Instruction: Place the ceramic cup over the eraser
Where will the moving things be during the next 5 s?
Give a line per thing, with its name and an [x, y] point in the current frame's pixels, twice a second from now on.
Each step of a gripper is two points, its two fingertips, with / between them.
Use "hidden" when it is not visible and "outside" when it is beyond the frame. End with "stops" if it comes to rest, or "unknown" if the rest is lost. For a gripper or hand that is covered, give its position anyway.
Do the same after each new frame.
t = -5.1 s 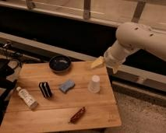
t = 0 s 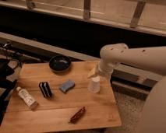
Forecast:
robot's right gripper: [89, 78]/[107, 80] [89, 79]/[107, 81] [88, 79]/[106, 82] [87, 80]/[104, 82] [86, 80]/[103, 83] [87, 79]/[104, 82] [87, 79]/[104, 81] [89, 77]/[105, 80] [87, 77]/[104, 79] [86, 76]/[102, 78] [86, 76]/[102, 77]

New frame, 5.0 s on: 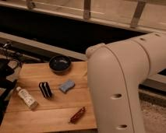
robot's right gripper: [86, 76]/[102, 77] [88, 75]/[104, 76] [88, 80]/[104, 81] [89, 81]/[105, 83] [87, 80]/[103, 81] [87, 79]/[102, 82] [85, 79]/[101, 81] [84, 79]/[100, 81] [83, 79]/[98, 80] [82, 78]/[97, 80] [87, 80]/[94, 81]

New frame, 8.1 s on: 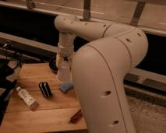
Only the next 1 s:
white cup: [64, 71] [56, 71] [52, 69]
robot's right gripper: [64, 67]/[66, 67] [56, 67]/[57, 67] [54, 64]/[55, 64]

